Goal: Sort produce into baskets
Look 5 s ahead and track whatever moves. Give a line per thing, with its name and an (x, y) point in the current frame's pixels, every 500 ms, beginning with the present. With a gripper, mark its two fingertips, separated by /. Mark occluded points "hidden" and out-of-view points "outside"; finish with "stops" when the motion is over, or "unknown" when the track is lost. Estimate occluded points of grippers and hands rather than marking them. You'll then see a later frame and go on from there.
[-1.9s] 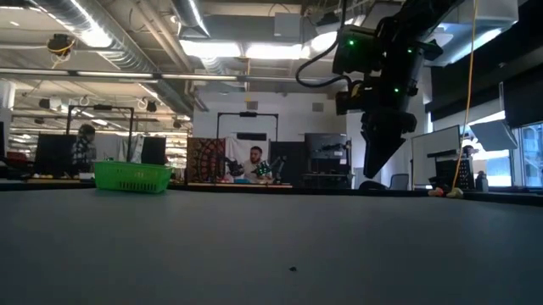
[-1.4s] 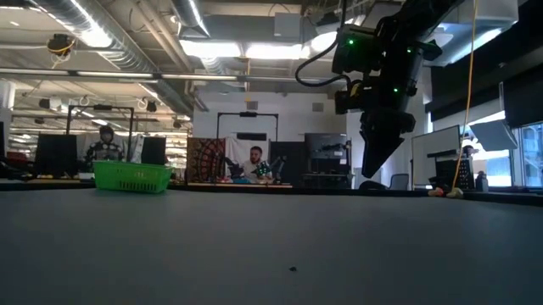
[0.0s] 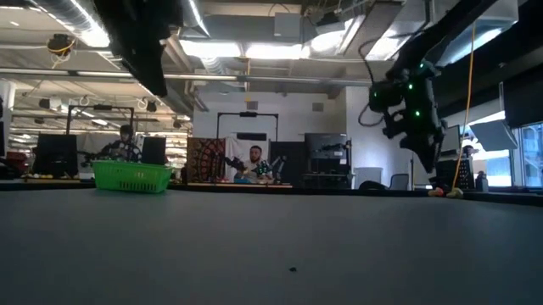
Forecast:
yellow-green toy produce: (455, 193) (455, 193) (457, 194) (455, 191) (426, 174) (366, 142) (316, 117) hidden hidden hidden hidden
robot's left gripper: (158, 94)/(162, 95) (177, 116)/(181, 115) (176, 118)/(180, 117) (177, 118)/(180, 117) (178, 117)/(179, 118) (191, 109)/(194, 107) (233, 77)/(241, 66) (260, 47)/(266, 27) (266, 26)/(269, 16) (261, 36)/(263, 31) (186, 45)/(184, 38)
robot's right gripper: (426, 172)/(431, 168) (447, 193)/(448, 186) (460, 200)/(456, 194) (459, 200)/(457, 198) (426, 180)/(426, 180) (374, 147)/(374, 147) (282, 73)/(282, 73) (260, 10)/(260, 11) outside outside/(256, 1) outside

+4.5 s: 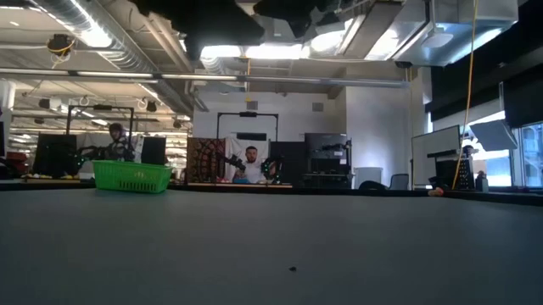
robot's left gripper: (261, 36)/(263, 31) (186, 45)/(184, 38) outside outside outside outside outside outside outside outside (139, 73)/(141, 72)
robot's right gripper: outside/(256, 1) outside (308, 16)/(298, 37) (307, 43)/(297, 61) (307, 51)/(298, 67) (307, 58)/(300, 72) (307, 59)/(300, 73) (307, 59)/(300, 73) (322, 69)/(312, 81) (338, 99)/(329, 107) (344, 121)/(342, 125)

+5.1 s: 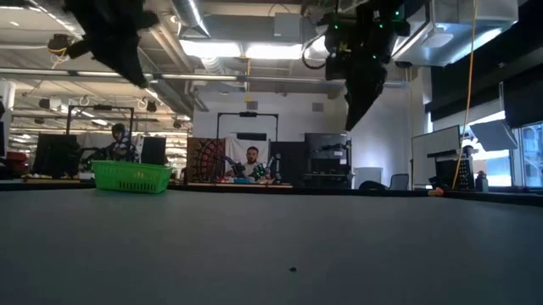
robot's left gripper: (140, 82)/(143, 81) (145, 125)/(147, 125) (146, 158)/(149, 159) (138, 159)/(149, 163) (147, 150)/(158, 153) (148, 149)/(159, 152) stops
robot's right gripper: (348, 124)/(347, 128) (358, 131)/(360, 134) (359, 132)/(361, 135) (366, 136)/(369, 137) (404, 146)/(410, 142) (422, 174)/(428, 169) (431, 185)/(435, 181) (432, 190)/(435, 186) (433, 193)/(436, 190) (437, 194)/(438, 192) (439, 192)/(439, 192)

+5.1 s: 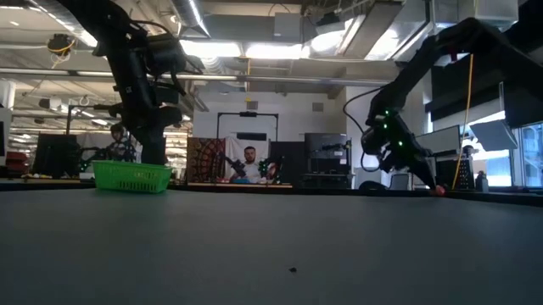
red-orange toy produce: (438, 191) (402, 177) (333, 165) (268, 133) (213, 107) (195, 109) (173, 124) hidden hidden hidden hidden
robot's left gripper: (151, 149)/(161, 152) (152, 149)/(161, 152) (156, 130)/(165, 132) (152, 82)/(160, 79) (149, 64)/(155, 58) (149, 64)/(155, 58) (150, 64)/(155, 58) (150, 64)/(155, 58) (157, 67)/(160, 61) (172, 65)/(172, 63) (166, 66)/(166, 65)
robot's right gripper: (436, 191)/(436, 191) (403, 176)/(403, 176) (335, 161)/(335, 161) (266, 129)/(266, 129) (219, 98)/(219, 98) (201, 93)/(201, 93) (177, 120)/(177, 120) (163, 137)/(167, 141) (161, 111)/(170, 121) (232, 63)/(232, 63) (283, 65)/(283, 66)

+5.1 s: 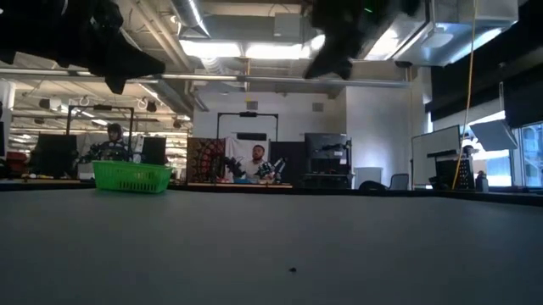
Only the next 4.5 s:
robot's left gripper: (165, 68)/(165, 67) (162, 80)/(162, 80) (164, 71)/(164, 71) (162, 70)/(162, 69) (146, 72)/(146, 72) (139, 72)/(138, 72) stops
robot's right gripper: (299, 67)/(299, 68) (364, 65)/(364, 66) (407, 74)/(407, 75) (426, 92)/(425, 93) stops

